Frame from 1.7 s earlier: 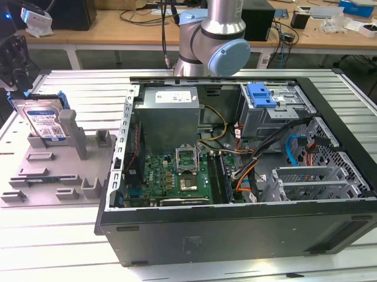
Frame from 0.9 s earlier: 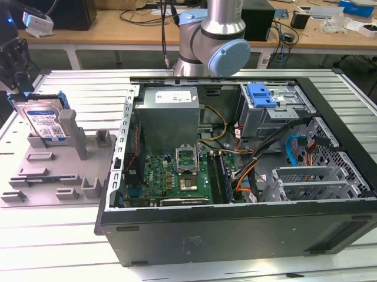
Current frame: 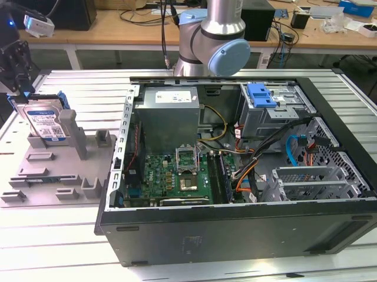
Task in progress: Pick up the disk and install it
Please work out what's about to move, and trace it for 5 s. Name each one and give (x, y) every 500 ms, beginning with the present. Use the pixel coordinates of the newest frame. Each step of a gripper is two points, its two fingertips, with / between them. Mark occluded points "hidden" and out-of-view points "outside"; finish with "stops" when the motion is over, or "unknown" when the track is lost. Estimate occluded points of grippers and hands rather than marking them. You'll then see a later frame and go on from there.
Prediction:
gripper: (28, 95)/(22, 104) (29, 96)/(23, 106) (30, 97)/(24, 106) (30, 98)/(24, 107) (29, 98)/(23, 108) (29, 99)/(24, 109) (30, 100)/(24, 110) (30, 101)/(24, 111) stops

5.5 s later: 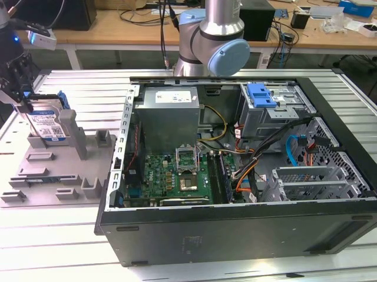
hard disk in blue caddy: (45, 119) (45, 119) (45, 119) (45, 119) (45, 119) (45, 119) (45, 119) (45, 117) (43, 115) (42, 112) (40, 109)
gripper: (31, 104)/(25, 113) (31, 104)/(26, 114) (31, 104)/(26, 114) (31, 105)/(26, 113) (31, 105)/(26, 113) (31, 105)/(26, 113) (31, 105)/(26, 112) (30, 104)/(25, 111) (29, 101)/(24, 109) (27, 98)/(22, 106) (25, 94)/(20, 102)

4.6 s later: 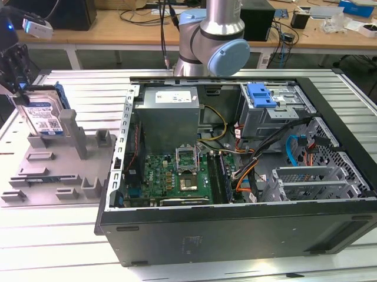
hard disk in blue caddy: (41, 112) (39, 108) (38, 105) (36, 101) (34, 97) (32, 93) (30, 89) (28, 85) (26, 81) (24, 76) (22, 72)
gripper: (26, 97)/(22, 105) (24, 93)/(19, 101) (23, 91)/(18, 98) (20, 87)/(15, 94) (18, 83)/(13, 90) (15, 77)/(9, 85) (12, 73)/(6, 80) (10, 68)/(4, 75) (7, 63)/(0, 70) (4, 59)/outside (2, 54)/outside

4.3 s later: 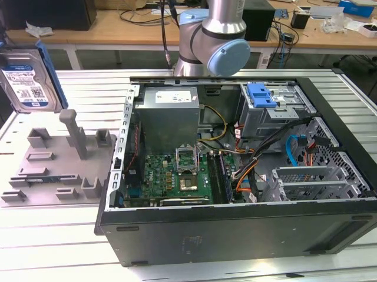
hard disk in blue caddy: (25, 78) (23, 73) (20, 69) (18, 64) (16, 59) (13, 53) (11, 48) (9, 43) stops
gripper: (5, 60)/outside (3, 56)/outside outside outside outside outside outside outside stops

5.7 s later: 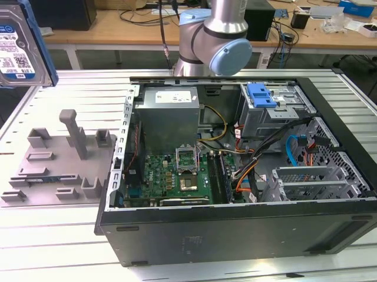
hard disk in blue caddy: (11, 44) (14, 47) (19, 49) (23, 52) (29, 54) (34, 57) (40, 59) (46, 62) (55, 65) (65, 68) (78, 71)
gripper: outside outside outside outside outside (4, 32)/outside (9, 34)/(1, 42) (16, 36)/(8, 45) (25, 39)/(17, 47) (36, 41)/(28, 50) (49, 44)/(42, 53)

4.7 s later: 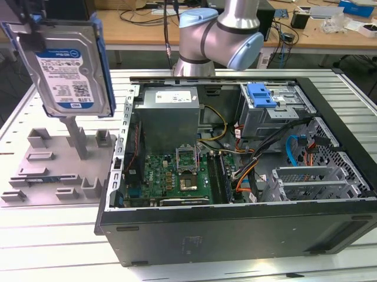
hard disk in blue caddy: (70, 69) (84, 73) (99, 76) (114, 80) (132, 84) (152, 88) (172, 92) (195, 96) (219, 101) (229, 103) (239, 104)
gripper: (42, 43)/(35, 52) (53, 45)/(47, 55) (69, 49)/(63, 59) (88, 52)/(83, 63) (109, 56)/(105, 67) (128, 60)/(126, 71) (148, 63)/(148, 75) (169, 67)/(169, 79) (197, 71)/(199, 84) (222, 75)/(227, 89) (235, 77)/(240, 90)

